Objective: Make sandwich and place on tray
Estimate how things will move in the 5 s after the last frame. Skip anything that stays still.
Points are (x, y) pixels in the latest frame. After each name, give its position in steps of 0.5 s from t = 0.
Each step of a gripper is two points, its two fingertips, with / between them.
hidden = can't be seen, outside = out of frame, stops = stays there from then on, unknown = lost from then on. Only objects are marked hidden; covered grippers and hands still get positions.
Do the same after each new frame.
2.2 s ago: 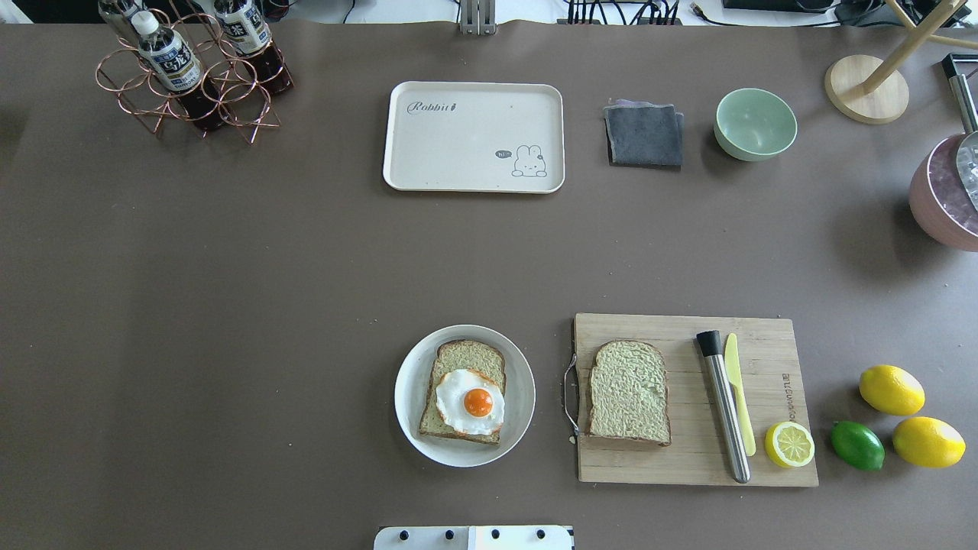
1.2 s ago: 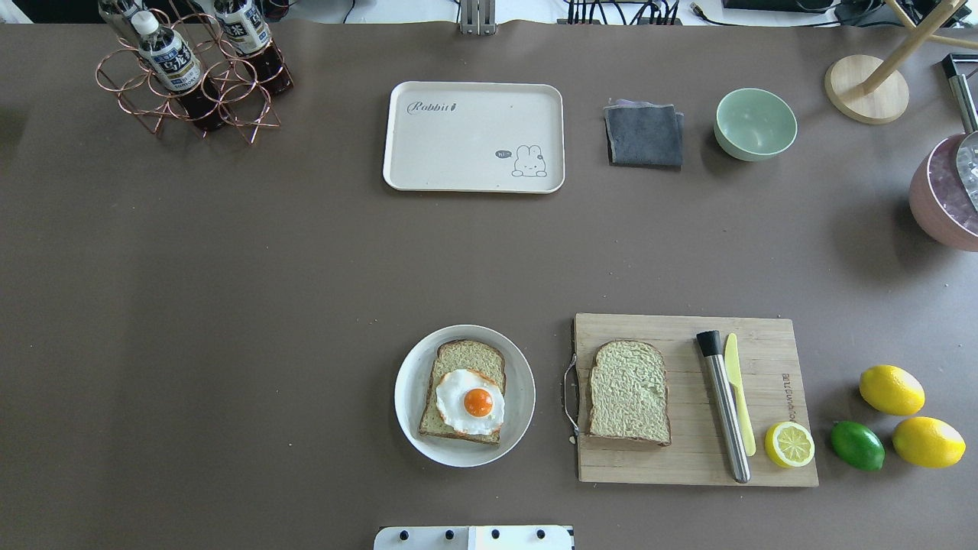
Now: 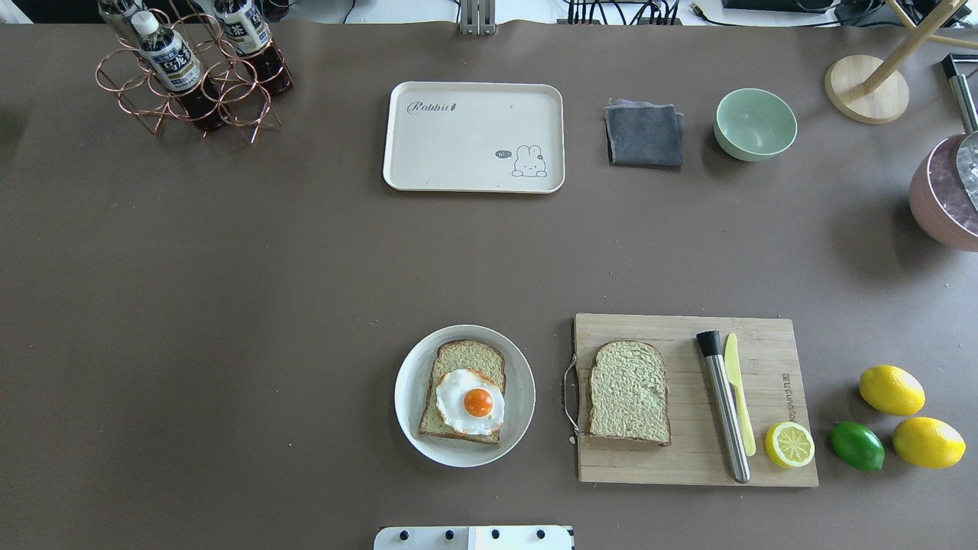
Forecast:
robot's left gripper: outside outside/(26, 232) (108, 175)/(151, 190) (193, 180)/(234, 198) (274, 225)/(323, 235) (335, 249)/(386, 253) (358, 259)/(410, 264) stops
robot's right gripper: outside outside outside outside (925, 241)/outside (801, 274)/(855, 282) (709, 339)/(764, 353) (663, 392)/(717, 403) (644, 404)/(694, 412) (642, 412)/(687, 419) (642, 419)/(683, 426)

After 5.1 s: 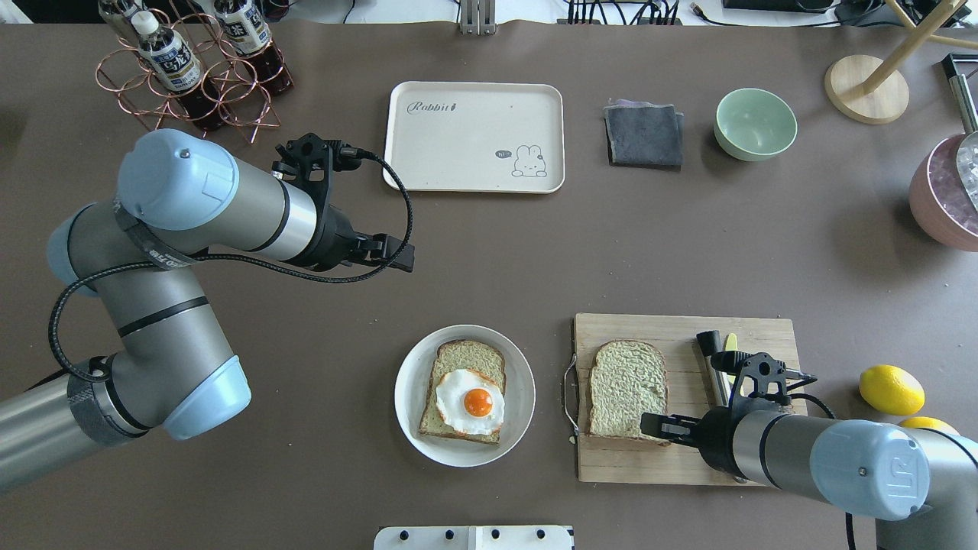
plain bread slice: (628, 391) (626, 391) (612, 388) (577, 379) (504, 377) (473, 385) (462, 386) stops
robot's right gripper: (642, 420)/(682, 427) (653, 425)/(661, 426) (648, 419)/(652, 420) (610, 409)/(612, 410) (538, 409)/(540, 409) (505, 414)/(508, 414) (492, 415)/(494, 416) (489, 415)/(492, 415) (490, 411)/(493, 411) (490, 404)/(508, 406) (524, 351)/(579, 362)

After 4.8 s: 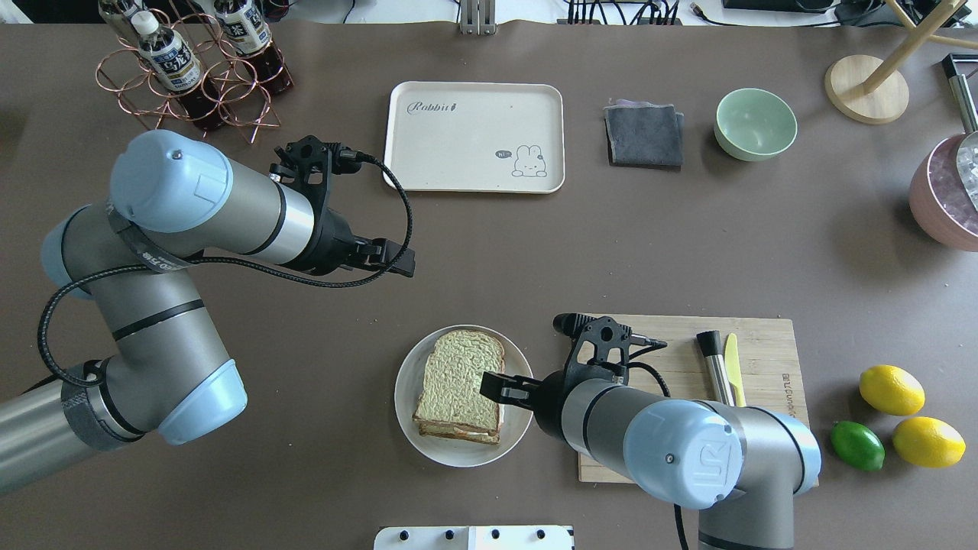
plain bread slice: (460, 383) (460, 383) (460, 383) (460, 383) (460, 383) (460, 383) (461, 385) (465, 365) (473, 323) (484, 248) (480, 162)
round white plate: (465, 396) (465, 396) (465, 396) (465, 396) (465, 396) (465, 396) (465, 399) (468, 378) (473, 333) (484, 257) (478, 174)
brown-crusted bread slice: (463, 393) (463, 393) (463, 393) (463, 393) (463, 393) (463, 393) (463, 395) (466, 375) (471, 332) (481, 258) (477, 176)
fried egg: (471, 402) (471, 402) (471, 402) (471, 402) (471, 402) (471, 402) (471, 404) (473, 384) (478, 341) (489, 266) (483, 182)
robot's left gripper: (363, 264)/(416, 270) (362, 282)/(415, 289) (351, 310)/(403, 317) (365, 355)/(418, 361) (378, 374)/(419, 380) (392, 390)/(416, 395) (401, 391)/(418, 395) (410, 390)/(412, 390) (414, 337)/(415, 337) (424, 252)/(426, 252) (421, 166)/(422, 166)
robot's right gripper: (495, 381)/(540, 389) (590, 302)/(650, 309) (738, 228)/(800, 228) (900, 194)/(968, 183) (952, 193)/outside (954, 193)/outside (955, 194)/outside (955, 194)/outside (957, 196)/outside outside outside

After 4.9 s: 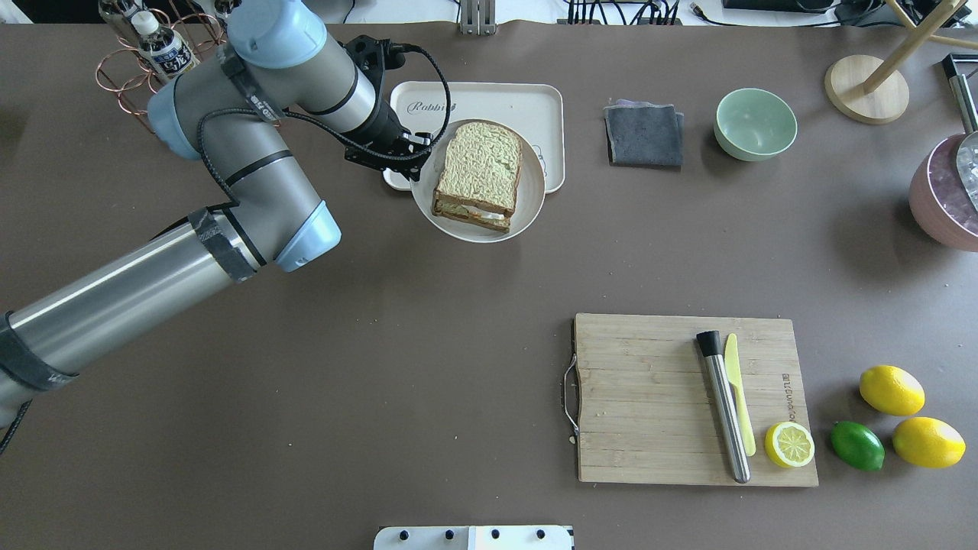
plain bread slice: (480, 170) (480, 115) (481, 109) (490, 115) (491, 121) stops
round white plate: (478, 182) (477, 126) (478, 119) (486, 126) (488, 133) stops
brown-crusted bread slice: (477, 183) (477, 129) (478, 123) (486, 129) (488, 134) stops
fried egg: (483, 189) (483, 135) (484, 129) (492, 135) stops
robot's left gripper: (421, 176)/(422, 176) (424, 122)/(425, 121) (430, 116)/(431, 116) (440, 122)/(442, 122) (437, 121)/(440, 121) (421, 113)/(445, 113) (371, 111)/(420, 110) (247, 102)/(297, 105) (41, 56)/(92, 75) outside outside

